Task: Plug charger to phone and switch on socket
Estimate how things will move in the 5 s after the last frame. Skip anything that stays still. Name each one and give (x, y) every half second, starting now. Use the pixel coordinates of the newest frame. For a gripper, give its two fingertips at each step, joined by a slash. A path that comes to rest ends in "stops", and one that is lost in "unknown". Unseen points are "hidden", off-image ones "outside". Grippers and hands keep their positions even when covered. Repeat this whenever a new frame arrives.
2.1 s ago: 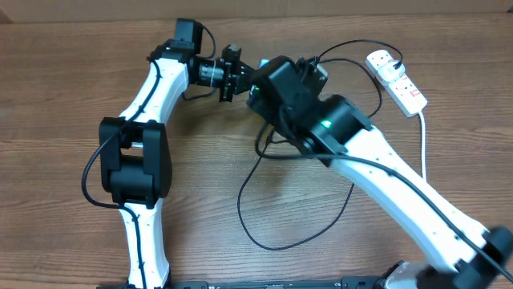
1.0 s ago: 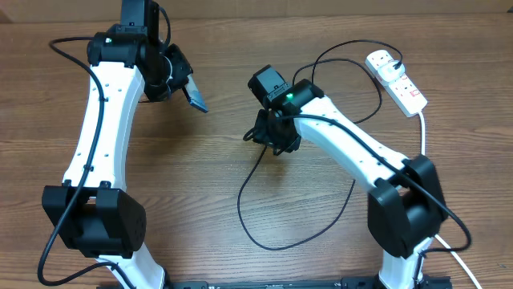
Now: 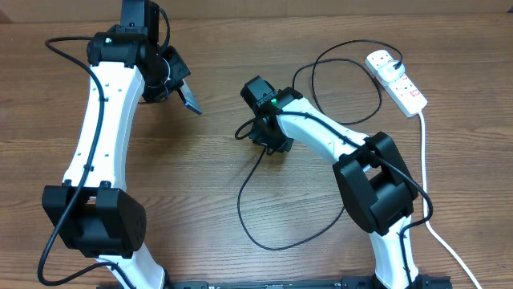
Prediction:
blue-screen Galaxy phone: (187, 92) (187, 92) (188, 91) (208, 64) (225, 42) (233, 38) (242, 37) (248, 40) stops
black charging cable connector: hidden hidden hidden hidden (247, 114) (241, 103) (237, 96) (240, 95) (243, 93) stops
robot's left gripper: (178, 83)/(178, 83) (178, 83)/(178, 83) (180, 83)/(180, 82) (191, 70)/(192, 70) (220, 35)/(220, 35) (230, 31)/(230, 31) (236, 37)/(236, 37) (241, 39)/(241, 39) stops
robot's right gripper: (265, 140)/(275, 144) (267, 144)/(272, 146) (266, 147)/(270, 148) (265, 147)/(265, 147) (249, 112)/(249, 112) (239, 110)/(239, 110) (236, 109)/(236, 109) (241, 107)/(241, 107) stops

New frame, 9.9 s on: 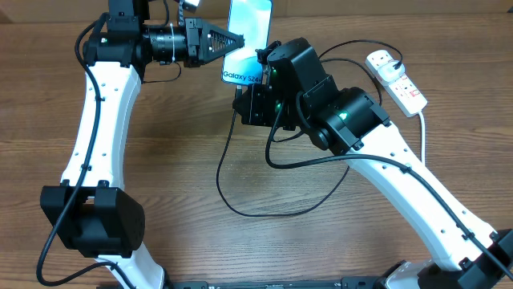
blue-screen Galaxy phone: (246, 41) (246, 42) (245, 43) (243, 46) (227, 56) (180, 84) (159, 105) (156, 109) stops
black charging cable connector: (238, 93) (238, 94) (238, 94) (230, 111) (223, 126) (223, 126) (223, 126) hidden hidden hidden hidden
robot's left gripper: (241, 43)/(241, 43) (240, 45)/(240, 45) (240, 46)/(240, 46) (239, 51)/(239, 51) (225, 56)/(225, 56) (171, 87)/(171, 87) (155, 97)/(155, 97) (151, 99)/(151, 99) stops
robot's right gripper: (239, 104)/(239, 104) (238, 105)/(238, 105) (240, 104)/(240, 104) (247, 88)/(247, 88) (248, 95)/(262, 98) (233, 100)/(265, 106) (222, 103)/(248, 108) (219, 121)/(237, 123) (217, 121)/(233, 123) (224, 130)/(235, 132) (233, 134)/(240, 135)

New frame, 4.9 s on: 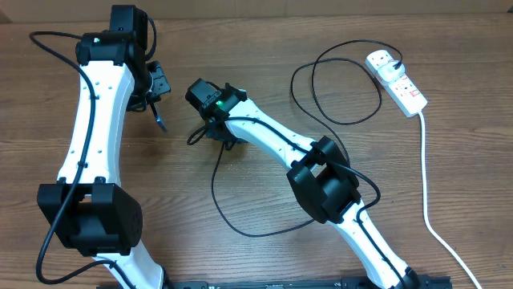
blue-screen Galaxy phone: (155, 110) (157, 109) (163, 100) (177, 74) (190, 34) (193, 28) (194, 30) (197, 31) stops
black charging cable connector: hidden hidden hidden hidden (216, 109) (204, 97) (199, 89) (203, 88) stops
robot's left gripper: (151, 99)/(151, 99) (152, 99)/(152, 99) (153, 98)/(153, 98) (177, 76)/(177, 76) (180, 36)/(180, 36) (186, 31)/(186, 31) (193, 34)/(193, 34) stops
robot's right gripper: (230, 132)/(237, 133) (233, 132)/(240, 133) (236, 132)/(237, 133) (234, 136)/(234, 136) (221, 109)/(221, 109) (205, 105)/(205, 105) (202, 100)/(202, 100) (209, 100)/(209, 100) (210, 98)/(210, 98) (209, 96)/(209, 96) (207, 94)/(207, 94)

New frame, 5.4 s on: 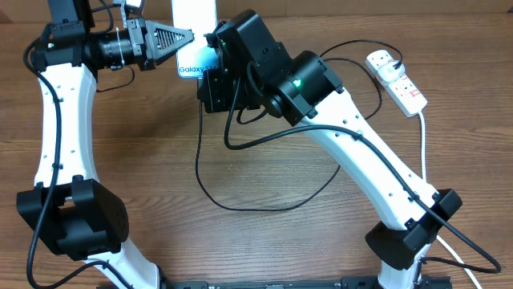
blue-screen Galaxy phone: (196, 35) (200, 39) (208, 80) (222, 93) (236, 105) (243, 114) (241, 116) stops
black charging cable connector: (200, 84) (206, 88) (209, 123) (222, 132) (236, 141) (243, 148) (240, 149) stops
robot's left gripper: (192, 38)/(192, 38) (194, 46)/(194, 46) (208, 86)/(208, 86) (244, 101)/(244, 101) (245, 111)/(245, 111) (230, 122)/(236, 120) (214, 126)/(228, 121) (170, 60)/(206, 52) (103, 54)/(157, 42) (92, 63)/(146, 47) (91, 63)/(145, 47)
robot's right gripper: (204, 94)/(204, 94) (209, 90)/(237, 89) (284, 74)/(327, 83) (344, 68)/(384, 85) (343, 65)/(383, 81) (343, 66)/(383, 82) (350, 65)/(391, 80) (414, 47)/(452, 72) (446, 41)/(483, 68) (429, 52)/(465, 72) (418, 64)/(451, 82)

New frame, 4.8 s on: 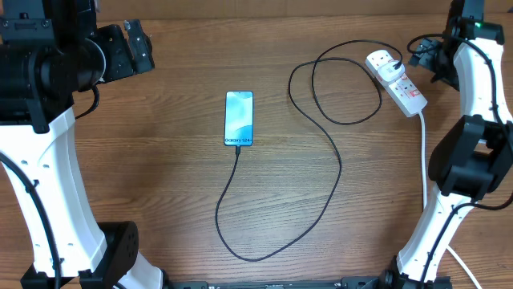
robot's right gripper: (420, 64)/(454, 81) (412, 74)/(443, 92) (407, 75)/(437, 94) (409, 75)/(439, 93) (407, 75)/(437, 93) (405, 78)/(435, 96) (406, 79)/(436, 97) (419, 72)/(448, 93) (408, 72)/(437, 92) stops

